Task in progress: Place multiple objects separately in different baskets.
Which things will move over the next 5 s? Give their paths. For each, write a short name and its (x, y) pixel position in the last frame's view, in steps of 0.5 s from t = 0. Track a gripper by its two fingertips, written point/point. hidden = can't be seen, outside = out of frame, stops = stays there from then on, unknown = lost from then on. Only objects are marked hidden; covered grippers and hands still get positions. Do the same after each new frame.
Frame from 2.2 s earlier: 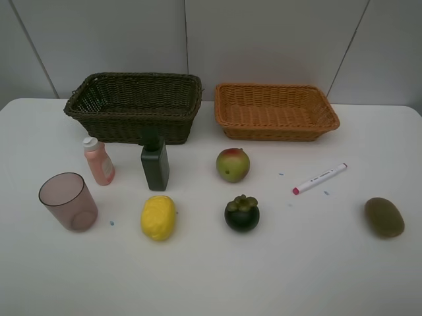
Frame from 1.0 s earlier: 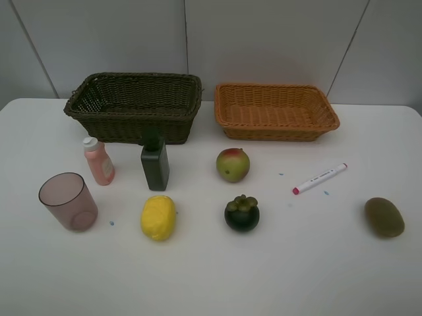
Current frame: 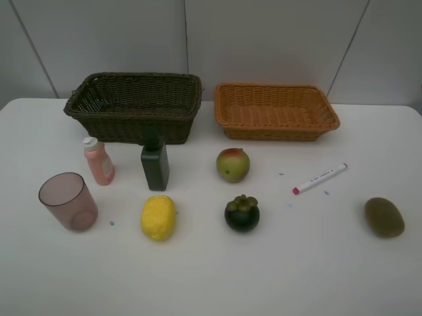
black robot gripper: outside (400, 114)/(421, 116) (388, 142)/(421, 139) (376, 170)/(421, 163) (370, 191)/(418, 186) (367, 211)/(413, 208) (364, 223)/(409, 222) (361, 225)/(407, 223) (358, 225)/(404, 223) (362, 220)/(407, 218) (371, 204)/(417, 204)

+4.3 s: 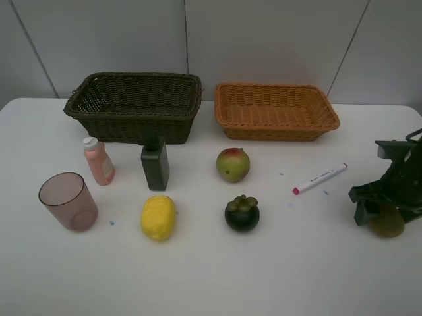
brown kiwi: (384, 217) (384, 217) (384, 217) (384, 217) (384, 217) (384, 217) (383, 212) (385, 169) (384, 73) (338, 61) (319, 89)
black robot gripper: (358, 225)/(404, 223) (368, 210)/(413, 209) (375, 198)/(420, 198) (369, 206)/(413, 206) (362, 220)/(403, 218) (362, 224)/(402, 222) (366, 219)/(400, 217) (367, 176)/(403, 174) (364, 80)/(402, 77) (323, 67)/(353, 65) (306, 93)/(332, 91)

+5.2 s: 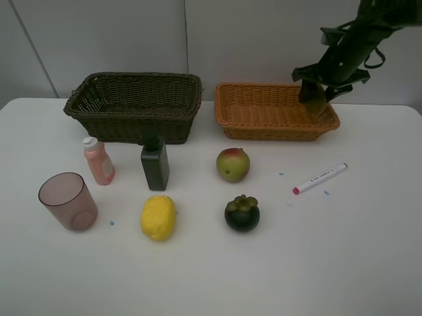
brown kiwi: (315, 99) (312, 103) (310, 107) (300, 102) (298, 100) stops
black robot gripper: (301, 102)/(326, 101) (300, 107)/(325, 105) (298, 111)/(324, 110) (291, 112)/(327, 111) (291, 112)/(328, 111) (301, 109)/(345, 118) (298, 106)/(345, 123) (293, 142)/(338, 162) (294, 155)/(335, 179) (296, 158)/(334, 185) (304, 158)/(343, 187)

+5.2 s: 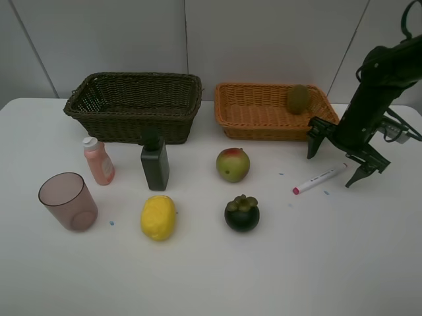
white marker with pink ends: (320, 179) (320, 179) (320, 179) (320, 179) (320, 179) (320, 179) (321, 179) (326, 173) (340, 141) (334, 112) (310, 97)
black robot gripper: (309, 159)/(347, 187) (309, 161)/(347, 188) (312, 163)/(345, 187) (316, 165)/(340, 183) (316, 165)/(339, 182) (315, 169)/(337, 185) (319, 172)/(331, 182) (324, 167)/(333, 174) (337, 133)/(347, 140) (330, 104)/(340, 108) (307, 90)/(315, 93)

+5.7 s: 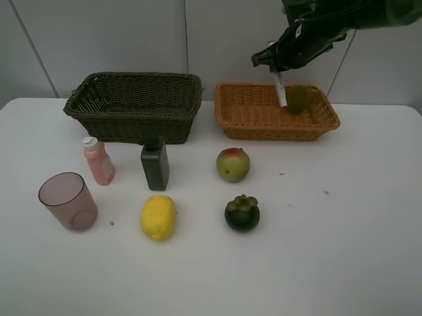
white marker with pink ends: (277, 74) (247, 63) (216, 51) (185, 61) (162, 70) (164, 78) (166, 84) hidden hidden hidden hidden
black robot gripper: (273, 71)/(278, 70) (242, 60)/(248, 60) (211, 49)/(217, 49) (182, 62)/(188, 61) (161, 74)/(166, 71) (163, 81)/(168, 78) (162, 87)/(170, 84) (151, 89)/(172, 81) (160, 67)/(180, 59) (184, 38)/(208, 27) (236, 62)/(283, 40)

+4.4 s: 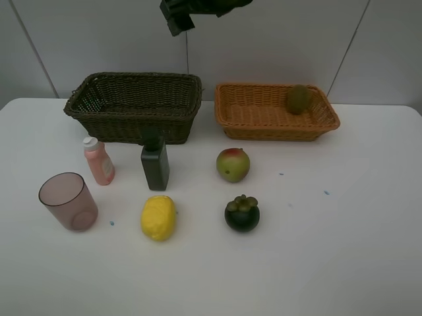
dark mangosteen: (242, 214) (242, 214) (242, 214) (242, 214) (242, 214) (242, 214) (241, 215) (239, 215) (237, 217) (235, 221) (234, 223)
black robot gripper: (173, 35)/(192, 27) (227, 48)/(275, 27) (269, 128)/(307, 107) (248, 171)/(276, 158) (238, 198)/(257, 188) (236, 221)/(250, 207) (233, 230)/(247, 214) (229, 235)/(245, 218) (226, 237)/(243, 220) (226, 235)/(242, 218) (226, 234)/(241, 217)

